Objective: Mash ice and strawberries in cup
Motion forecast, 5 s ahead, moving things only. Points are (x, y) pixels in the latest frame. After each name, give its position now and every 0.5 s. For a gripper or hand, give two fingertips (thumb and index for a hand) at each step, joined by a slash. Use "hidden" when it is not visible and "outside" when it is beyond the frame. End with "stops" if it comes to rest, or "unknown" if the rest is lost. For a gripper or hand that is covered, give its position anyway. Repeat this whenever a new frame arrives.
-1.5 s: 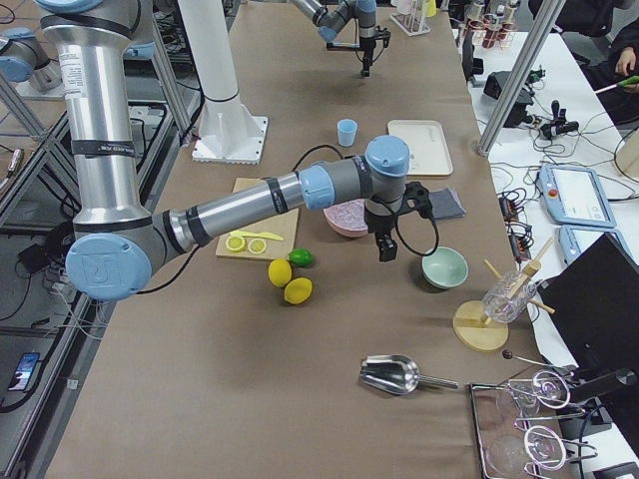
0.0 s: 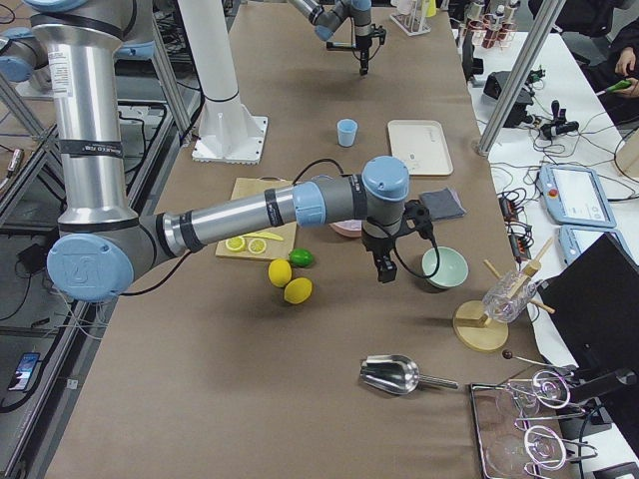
hand on the left: (632, 70)/(624, 76) (632, 69)/(624, 75) (632, 69)/(624, 75) (632, 71)/(624, 76) (631, 74)/(623, 80) (631, 74)/(624, 79) (632, 72)/(625, 76) (634, 67)/(628, 70) stops
hand on the right: (622, 82)/(612, 91) (623, 82)/(613, 90) (624, 83)/(614, 89) (625, 83)/(617, 88) (628, 82)/(621, 86) (630, 81)/(623, 85) (631, 80)/(625, 84) outside outside outside (637, 77)/(632, 80)
robot's left gripper: (365, 71)/(364, 75) (364, 71)/(364, 75) (364, 72)/(363, 75) (369, 66)/(369, 69) (364, 80)/(364, 83) (354, 96)/(354, 99) (349, 108)/(349, 111) (353, 119)/(353, 122) (352, 123)/(353, 126) (349, 122)/(350, 127) (351, 106)/(353, 114)
robot's right gripper: (371, 251)/(382, 279) (370, 252)/(381, 280) (368, 254)/(379, 281) (367, 254)/(378, 282) (368, 253)/(379, 282) (364, 267)/(373, 298) (363, 296)/(372, 329) (363, 299)/(373, 333) (363, 299)/(373, 333) (362, 301)/(372, 336) (362, 304)/(371, 340)

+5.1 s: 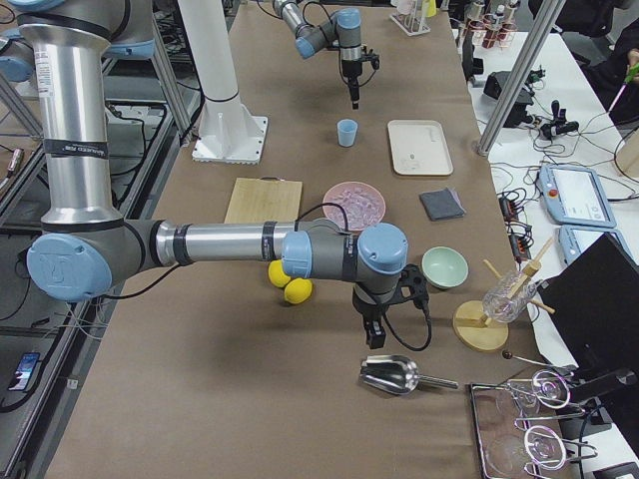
robot's left gripper: (353, 102)/(355, 111) (365, 80)/(367, 88) (378, 53)/(377, 62) (381, 37)/(379, 46) (370, 38)/(369, 46) (365, 38)/(365, 45) (364, 41)/(364, 47) (362, 43)/(361, 50) (360, 48)/(360, 51) (362, 49)/(361, 51) (366, 48)/(366, 51)

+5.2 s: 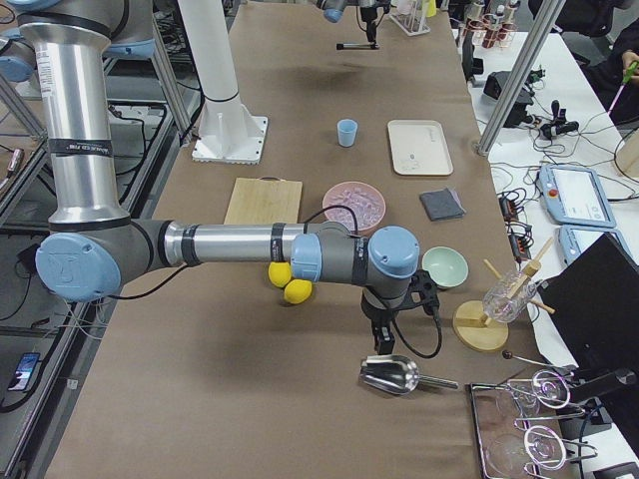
steel muddler with black tip: (357, 46) (374, 54) (370, 66) (364, 79) (363, 86) (363, 96) (360, 104) (357, 110) (358, 112) stops
robot's left gripper: (373, 48)/(372, 51) (391, 55)/(389, 57) (388, 77)/(384, 79) (379, 83)/(375, 84) (385, 76)/(379, 76) (383, 88)/(377, 87) (376, 96)/(370, 95) (373, 103)/(367, 102) (374, 105)/(369, 104) (377, 109)/(372, 109) (377, 110)/(372, 110)

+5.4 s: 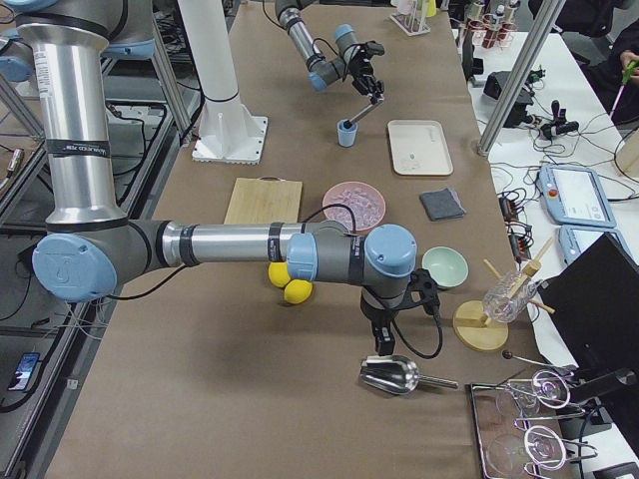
steel muddler with black tip: (363, 113) (362, 114) (360, 116) (363, 112) (369, 102) (367, 85) (360, 63) (353, 41) (348, 32) (345, 32) (343, 32)
robot's left gripper: (381, 106)/(375, 105) (383, 102)/(377, 102) (377, 109)/(372, 109) (376, 112)/(371, 112) (385, 98)/(380, 98) (395, 76)/(390, 75) (390, 49)/(387, 49) (369, 35)/(368, 35) (363, 34)/(363, 35) (354, 35)/(353, 37) (357, 36)/(356, 38)

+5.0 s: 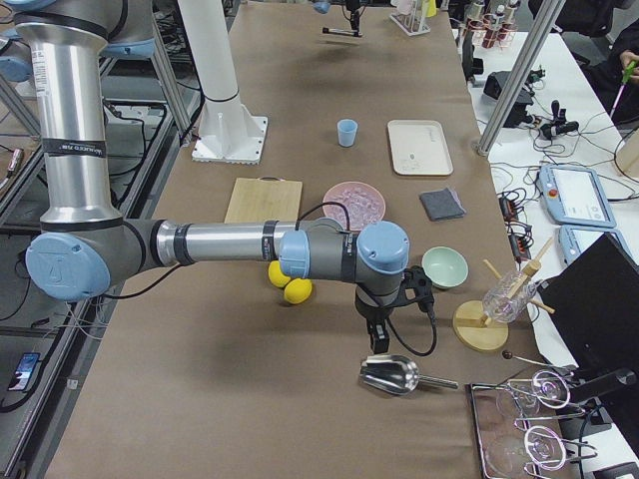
steel muddler with black tip: (342, 32) (348, 36) (353, 40) (354, 48) stops
hand on the right: (635, 77)/(629, 81) (635, 77)/(629, 81) (635, 77)/(629, 81) (635, 77)/(629, 81) (631, 79)/(625, 84) (625, 82)/(618, 88) (619, 86)/(611, 93) (627, 82)/(620, 88) stops
robot's left gripper: (356, 36)/(355, 38) (366, 40)/(365, 42) (369, 44)/(368, 46) (372, 40)/(371, 45) (385, 25)/(385, 29) (396, 3)/(397, 7) outside outside outside outside/(377, 2) outside/(377, 2)

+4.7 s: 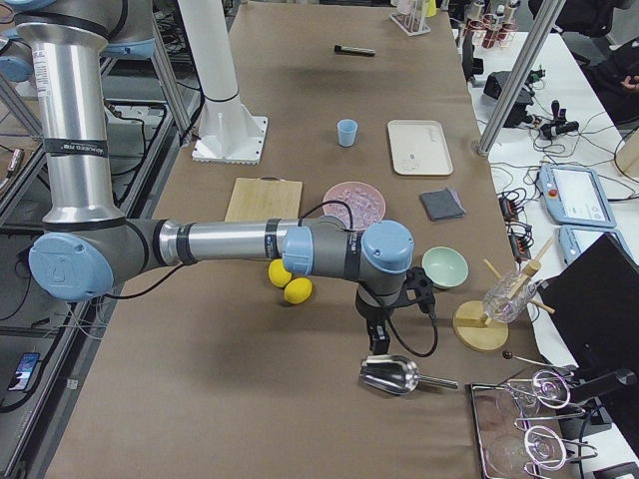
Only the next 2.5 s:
hand on the left: outside outside (605, 17)/(598, 26) (604, 21)/(597, 30) (601, 28)/(595, 37) (599, 35)/(593, 44)

